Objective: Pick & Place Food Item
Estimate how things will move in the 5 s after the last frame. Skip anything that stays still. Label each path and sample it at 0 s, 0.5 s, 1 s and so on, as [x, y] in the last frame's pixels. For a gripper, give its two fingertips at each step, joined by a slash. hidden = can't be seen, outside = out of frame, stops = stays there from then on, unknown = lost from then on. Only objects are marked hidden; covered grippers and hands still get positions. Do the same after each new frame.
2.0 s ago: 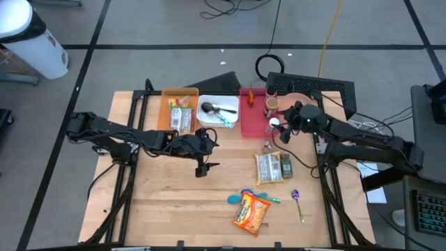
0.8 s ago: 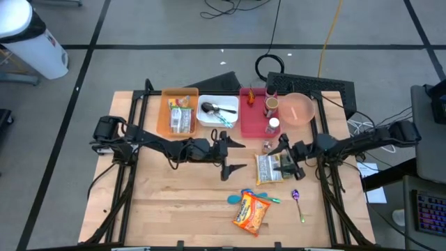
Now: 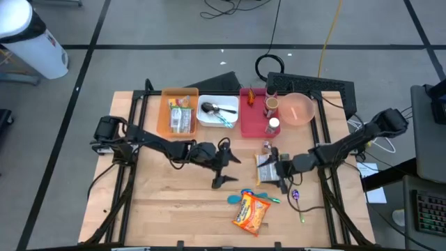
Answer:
orange snack bag: [252, 213] [252, 213] [252, 213] [252, 213] [252, 213] [251, 211] [251, 208] [250, 206] [249, 203] [250, 200] [250, 198]
robot's left gripper: [241, 162]/[238, 179] [240, 173]/[237, 188] [247, 186]/[243, 200] [245, 187]/[242, 199] [247, 191]/[246, 197] [246, 191]/[245, 196] [245, 193]/[245, 194] [245, 186]/[245, 186] [244, 183]/[244, 183] [246, 178]/[246, 178] [246, 176]/[246, 176]
robot's right gripper: [260, 181]/[257, 168] [258, 184]/[254, 170] [256, 174]/[255, 160] [256, 174]/[255, 160] [256, 174]/[255, 160] [256, 174]/[255, 160] [256, 174]/[255, 160] [256, 174]/[255, 160] [259, 180]/[257, 168] [260, 188]/[257, 177] [259, 188]/[257, 180]

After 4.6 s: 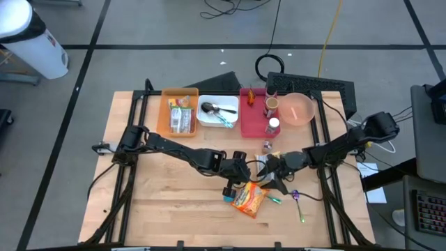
orange snack bag: [250, 199] [250, 198] [251, 197] [251, 197] [248, 197] [247, 196] [246, 195] [246, 194] [245, 194] [244, 194] [238, 186]
robot's left gripper: [246, 177]/[246, 177] [246, 175]/[246, 175] [247, 175]/[247, 175] [247, 173]/[247, 175] [248, 174]/[246, 182] [245, 171]/[243, 182] [245, 175]/[243, 186] [243, 178]/[241, 186] [243, 182]/[243, 183] [243, 183]/[243, 183] [235, 183]/[235, 183]
robot's right gripper: [260, 187]/[257, 177] [259, 188]/[257, 180] [259, 184]/[258, 184] [258, 185]/[258, 185] [255, 185]/[255, 185] [251, 183]/[251, 183] [250, 183]/[250, 183] [250, 183]/[250, 183] [250, 183]/[250, 183] [250, 183]/[250, 182] [253, 185]/[249, 176]

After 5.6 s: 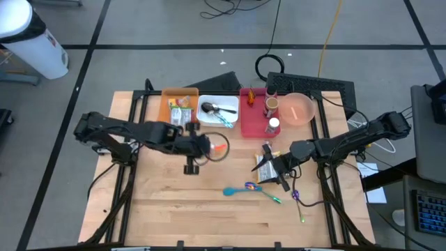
orange snack bag: [208, 148] [187, 124] [166, 101] [165, 104] [166, 103] [167, 104] hidden hidden hidden hidden [168, 105]
robot's left gripper: [207, 149]/[207, 149] [186, 108]/[186, 108] [167, 86]/[167, 86] [159, 96]/[159, 96] [162, 96]/[162, 96] [162, 102]/[162, 102] [165, 108]/[165, 108] [164, 106]/[165, 107] [162, 104]/[169, 106] [182, 99]/[189, 102] [215, 112]/[217, 120]

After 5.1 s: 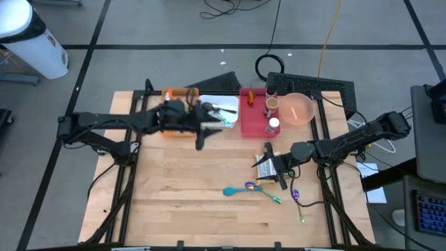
blue plastic spoon: [241, 190] [241, 190] [241, 190] [241, 190] [241, 190] [241, 190] [240, 190] [238, 190] [235, 186] [230, 175] [224, 165]
robot's left gripper: [220, 120]/[222, 129] [239, 162]/[237, 172] [240, 171]/[239, 180] [236, 182]/[234, 191] [235, 180]/[235, 189] [239, 182]/[238, 191] [239, 184]/[239, 192] [236, 185]/[236, 193] [232, 186]/[232, 189] [224, 183]/[224, 185] [220, 167]/[220, 168]

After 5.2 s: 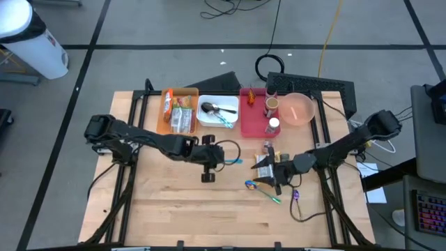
blue plastic spoon: [222, 161] [224, 164] [225, 166] [225, 166] [224, 165] [224, 165] [232, 148] [229, 132] [224, 122] [222, 120] [220, 119]
robot's left gripper: [221, 161]/[221, 162] [224, 163]/[224, 164] [225, 166]/[225, 167] [225, 166]/[225, 167] [225, 160]/[225, 166] [231, 152]/[230, 162] [209, 142]/[208, 153] [207, 148]/[207, 159] [203, 150]/[204, 160] stops
robot's right gripper: [253, 179]/[251, 168] [239, 175]/[238, 167] [237, 169]/[237, 162] [237, 166]/[237, 166] [237, 166]/[237, 166] [237, 165]/[237, 165] [243, 153]/[243, 153] [244, 139]/[244, 139] [233, 126]/[233, 126] [232, 116]/[232, 115] [226, 119]/[227, 119]

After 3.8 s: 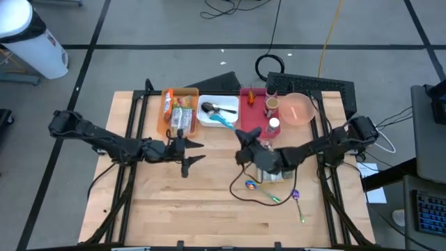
blue plastic spoon: [224, 123] [222, 121] [220, 119] [219, 118] [219, 119] stops
robot's left gripper: [205, 146]/[206, 156] [203, 152]/[204, 162] [202, 148]/[204, 158] [202, 149]/[204, 159] [202, 149]/[204, 159] [201, 150]/[203, 159] [200, 151]/[202, 160] [206, 154]/[208, 163] [219, 164]/[220, 174] [226, 167]/[226, 177] [227, 163]/[227, 173]
robot's right gripper: [237, 131]/[237, 130] [232, 117]/[232, 117] [229, 120]/[229, 120] [223, 120]/[223, 119] [223, 122]/[223, 119] [222, 128]/[223, 119] [238, 146]/[239, 136] [249, 164]/[251, 154] [253, 186]/[251, 177] [253, 194]/[252, 186] [257, 191]/[257, 184]

